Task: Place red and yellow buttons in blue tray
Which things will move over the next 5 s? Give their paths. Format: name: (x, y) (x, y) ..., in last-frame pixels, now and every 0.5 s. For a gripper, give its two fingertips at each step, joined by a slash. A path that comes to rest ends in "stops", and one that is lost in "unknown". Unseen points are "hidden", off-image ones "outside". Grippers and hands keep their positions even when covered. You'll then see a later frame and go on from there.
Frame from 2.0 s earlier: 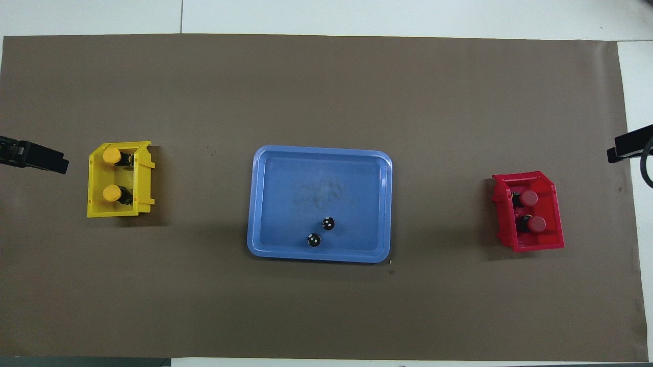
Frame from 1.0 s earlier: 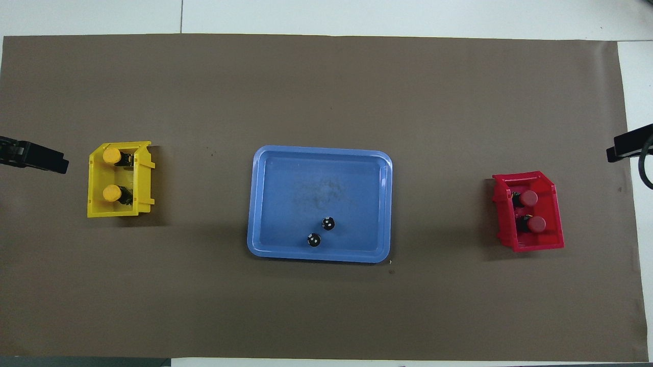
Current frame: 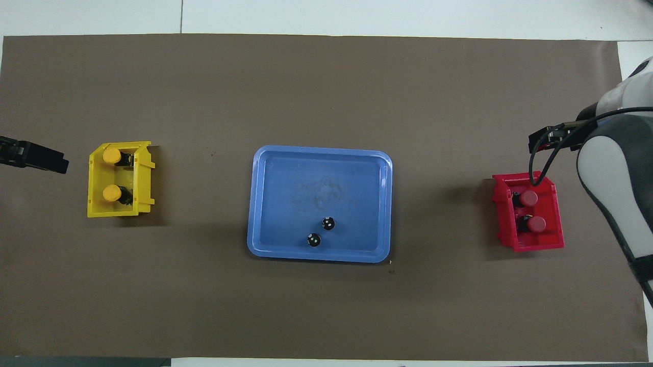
red push button: (525, 199) (525, 199) (525, 199) (525, 199) (525, 199) (525, 199) (525, 199) (527, 197) (531, 179) (422, 161) hidden
robot's left gripper: (60, 166)/(4, 157) (62, 166)/(6, 157) (58, 166)/(2, 158) (58, 169)/(2, 162) (58, 172)/(3, 166) (58, 172)/(3, 166) (57, 167)/(2, 161) (57, 160)/(0, 154) (66, 156)/(16, 152) (108, 159)/(74, 157) (124, 151)/(94, 152)
robot's right gripper: (565, 148)/(528, 152) (545, 171)/(517, 175) (551, 183)/(523, 188) (547, 186)/(520, 190) (545, 190)/(518, 195) (544, 192)/(518, 197) (543, 191)/(517, 196) (534, 193)/(518, 196) (560, 168)/(541, 172) (413, 158)/(393, 157) (351, 178)/(334, 176)

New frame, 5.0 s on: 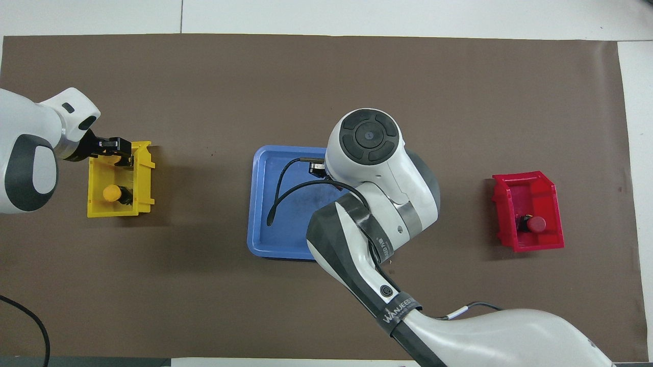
red push button: (532, 223) (532, 223) (532, 223) (532, 223) (532, 223) (532, 223) (532, 223) (532, 223) (532, 223) (536, 214) (515, 189)
yellow push button: (117, 157) (117, 157) (94, 148) (173, 156) (257, 174) (297, 183) stops
robot's left gripper: (125, 151)/(94, 152) (127, 154)/(102, 155) (111, 147)/(93, 148) (160, 141)/(138, 142) (269, 165)/(251, 166) (303, 179)/(287, 181) (311, 177)/(287, 180) (285, 167)/(256, 173) (161, 155)/(112, 152) (72, 161)/(22, 155) (92, 169)/(61, 168)
robot's right gripper: (351, 179)/(334, 177) (341, 184)/(325, 182) (362, 165)/(333, 160) (522, 166)/(488, 168) (564, 205)/(535, 210) (555, 209)/(527, 216) (552, 211)/(525, 218) (548, 214)/(523, 221) (543, 218)/(523, 222) (545, 216)/(529, 220) (525, 170)/(506, 173)

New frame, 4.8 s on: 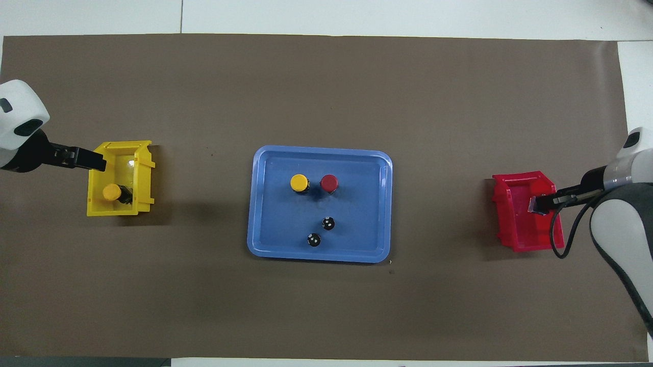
red push button: (541, 205) (489, 174) (427, 176) (372, 179) stops
yellow push button: (116, 194) (116, 194) (116, 194) (116, 194) (116, 194) (116, 194) (116, 194) (110, 188) (94, 174) (226, 169) (266, 186)
robot's left gripper: (99, 164)/(55, 160) (101, 172)/(71, 172) (123, 180)/(95, 182) (130, 180)/(102, 183) (129, 179)/(101, 182) (122, 176)/(93, 179) (121, 182)/(93, 186) (120, 184)/(104, 186) (97, 161)/(78, 161) (238, 158)/(221, 160) (271, 175)/(255, 179)
robot's right gripper: (557, 197)/(540, 201) (437, 157)/(418, 157) (385, 169)/(367, 168) (383, 176)/(366, 175) (378, 180)/(362, 179) (425, 162)/(386, 156) (574, 147)/(523, 139) outside/(611, 148) outside/(614, 157) outside/(607, 158) outside/(604, 160)

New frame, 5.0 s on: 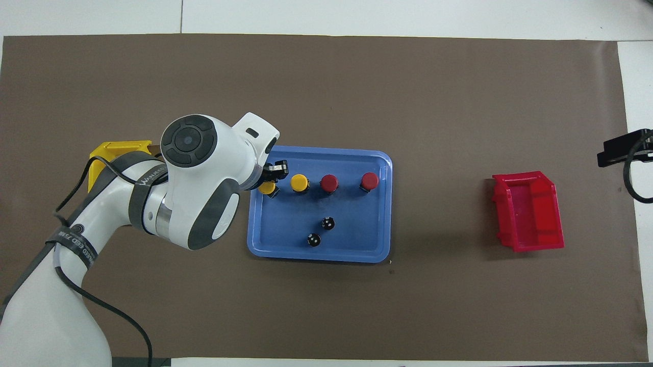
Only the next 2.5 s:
robot's left gripper: (273, 176)/(257, 179) (277, 177)/(261, 181) (283, 173)/(252, 179) (214, 160)/(169, 160) (111, 155)/(60, 156) (83, 152)/(30, 151)

